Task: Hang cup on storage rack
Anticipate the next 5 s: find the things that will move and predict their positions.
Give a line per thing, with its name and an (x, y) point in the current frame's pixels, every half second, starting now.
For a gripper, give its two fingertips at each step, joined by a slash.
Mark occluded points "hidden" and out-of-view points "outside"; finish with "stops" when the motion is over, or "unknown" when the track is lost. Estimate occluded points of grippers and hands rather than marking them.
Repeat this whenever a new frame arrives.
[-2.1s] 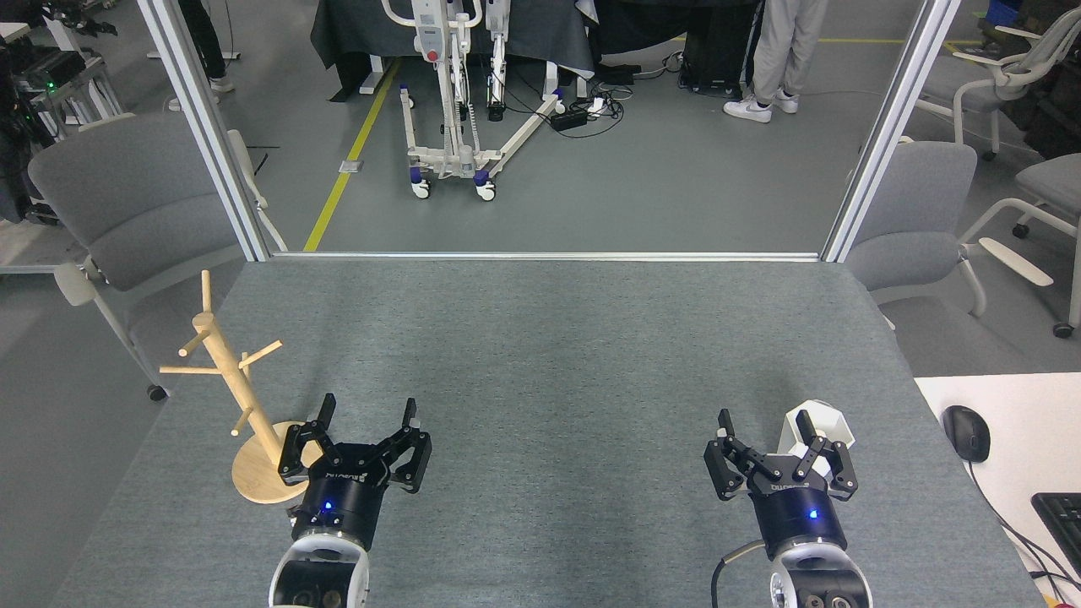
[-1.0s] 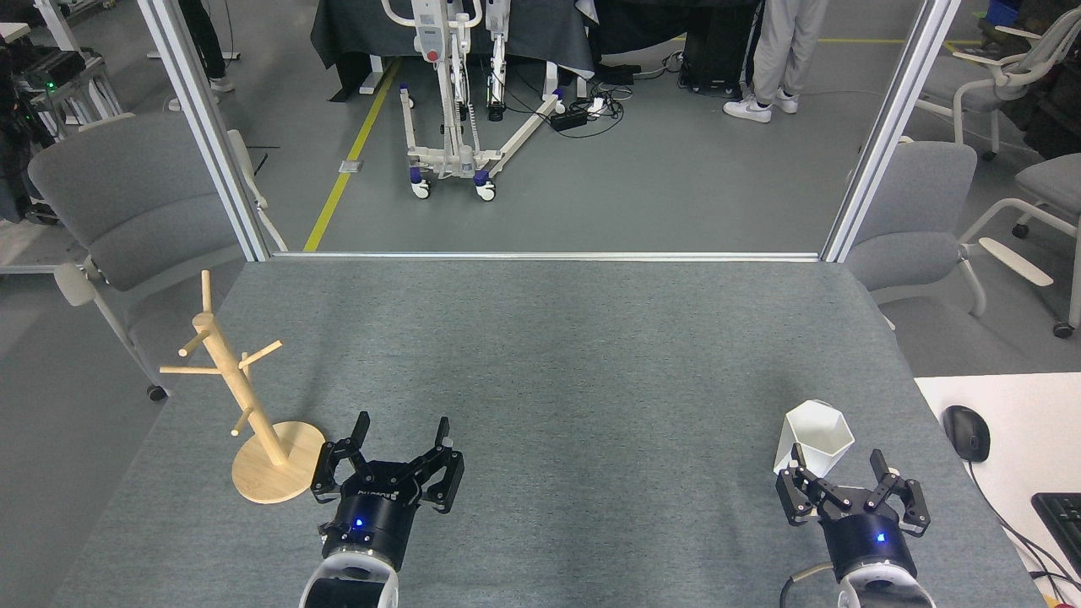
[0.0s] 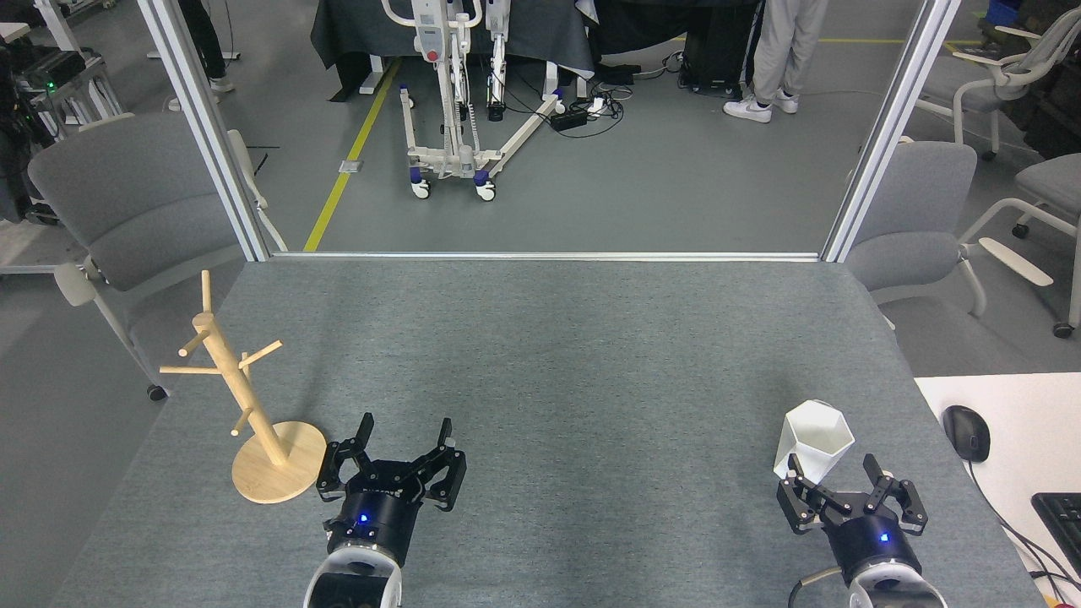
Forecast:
robot's right gripper: (867, 460)/(797, 461) (861, 451)/(793, 451) (861, 446)/(793, 446) (858, 436)/(790, 436) (853, 434)/(786, 433) (847, 431)/(782, 430) (846, 423)/(781, 421) (844, 428)/(780, 427) (843, 423)/(779, 422) (841, 421)/(781, 419) (811, 414)/(799, 414)

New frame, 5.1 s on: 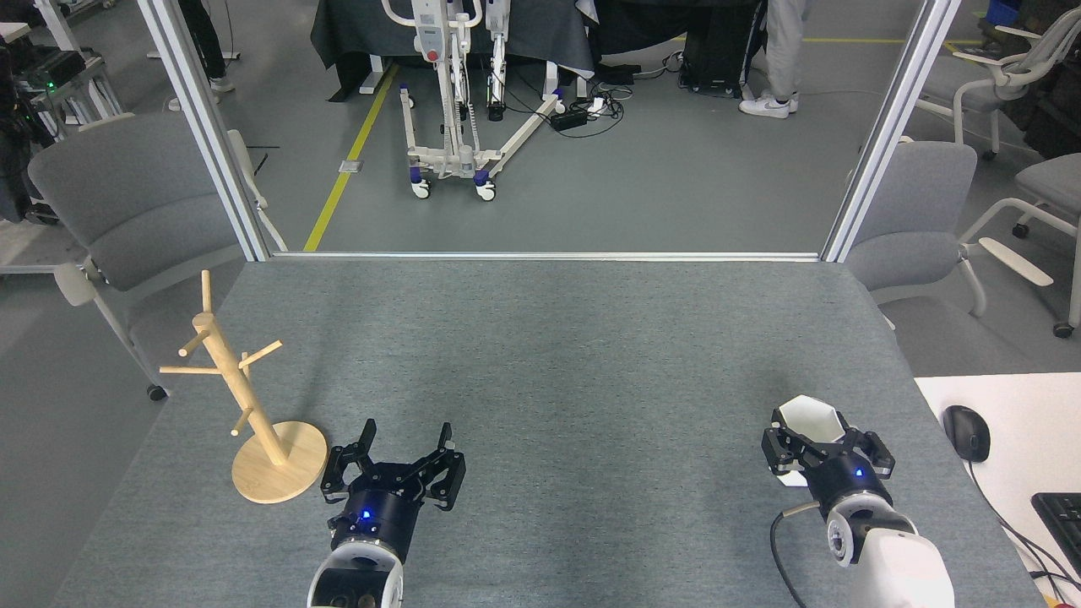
white hexagonal cup: (806, 441) (819, 385) (770, 333) (723, 327) (701, 343) (682, 358) (664, 367) (649, 370) (636, 373) (626, 379) (616, 384)
robot's left gripper: (379, 421)/(448, 424) (378, 420)/(447, 424) (477, 419)/(546, 450) (606, 362)/(667, 417) (636, 354)/(686, 413) (632, 363)/(681, 418) (631, 362)/(682, 413) (632, 382)/(681, 433) (621, 384)/(669, 429) (617, 389)/(664, 435) (616, 379)/(656, 417)
robot's right gripper: (809, 413)/(801, 413) (829, 355)/(820, 354) (771, 289)/(760, 287) (749, 289)/(740, 287) (712, 316)/(703, 314) (693, 327)/(685, 326) (674, 339)/(666, 337) (658, 344)/(649, 343) (638, 342)/(630, 341) (630, 352)/(621, 351) (626, 355)/(618, 354)

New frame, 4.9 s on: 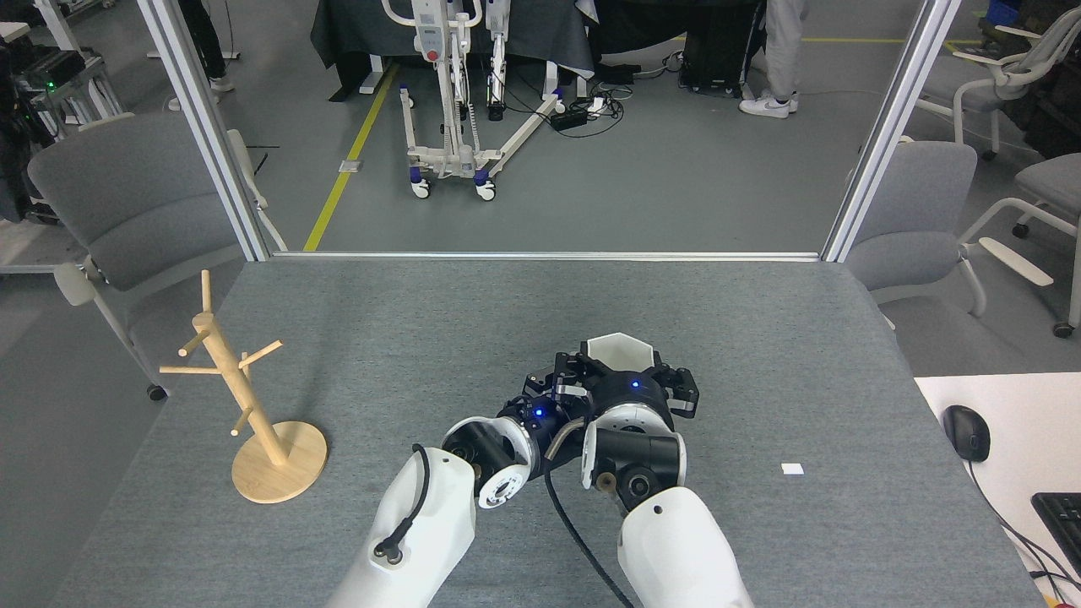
white hexagonal cup: (616, 383) (616, 385) (615, 388) (599, 398) (524, 420) (371, 447) (192, 466) (112, 441) (115, 414) (151, 399) (167, 397)
robot's left gripper: (612, 377)/(657, 420) (635, 402)/(635, 402) (635, 410)/(635, 410) (634, 411)/(634, 411) (552, 434)/(552, 434) (398, 463)/(398, 463) (224, 460)/(224, 460) (156, 444)/(156, 444) (146, 405)/(146, 405) (186, 402)/(186, 402) (198, 402)/(198, 402)
robot's right gripper: (626, 356)/(617, 354) (625, 356)/(616, 355) (660, 362)/(585, 353) (658, 323)/(582, 314) (821, 274)/(748, 263) (845, 372)/(771, 368) (823, 408)/(751, 408) (821, 406)/(750, 406) (821, 410)/(750, 410) (819, 415)/(749, 415) (811, 405)/(742, 405)

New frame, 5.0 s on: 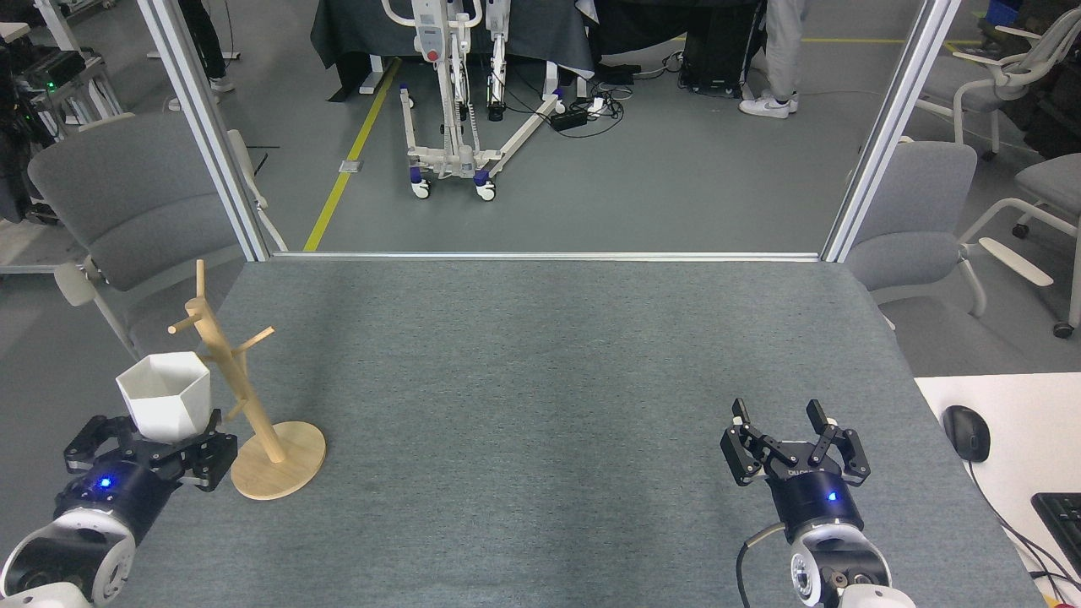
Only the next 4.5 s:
white hexagonal cup: (167, 397) (154, 415) (120, 421) (111, 412) (130, 404) (160, 401) (191, 400) (191, 417) stops
robot's left gripper: (198, 402)/(198, 402) (186, 421)/(186, 421) (147, 429)/(147, 429) (140, 412)/(140, 412) (172, 398)/(172, 398) (161, 407)/(221, 416) (156, 428)/(229, 434) (205, 469)/(271, 470) (324, 456)/(384, 459) (436, 372)/(501, 385)
robot's right gripper: (811, 405)/(742, 405) (807, 402)/(738, 402) (806, 400)/(737, 400) (803, 400)/(734, 400) (800, 401)/(732, 400) (793, 398)/(725, 398) (792, 399)/(724, 399) (795, 401)/(728, 400) (794, 389)/(726, 390) (794, 385)/(726, 386)

